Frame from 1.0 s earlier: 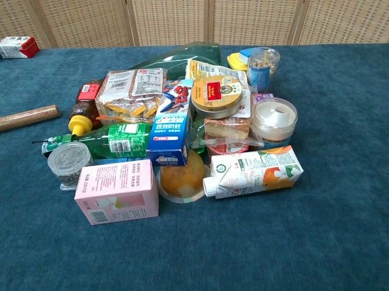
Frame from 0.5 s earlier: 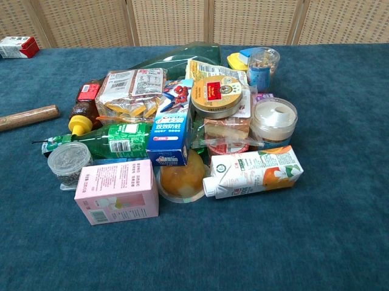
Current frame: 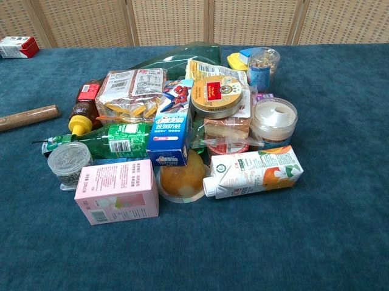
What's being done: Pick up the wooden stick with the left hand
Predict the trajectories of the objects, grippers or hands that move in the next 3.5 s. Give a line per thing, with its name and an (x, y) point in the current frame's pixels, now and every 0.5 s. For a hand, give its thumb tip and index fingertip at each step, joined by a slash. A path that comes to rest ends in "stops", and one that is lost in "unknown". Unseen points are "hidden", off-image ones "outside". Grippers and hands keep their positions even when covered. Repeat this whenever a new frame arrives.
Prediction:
wooden stick: (29, 118) (29, 118) (29, 118) (29, 122) (28, 113) (22, 69) (59, 30) (4, 21)
left robot hand: outside (20, 132)/(47, 83) (35, 138)/(53, 107) (38, 124)/(44, 110) (37, 113)/(40, 100) (30, 66)/(29, 49) outside outside

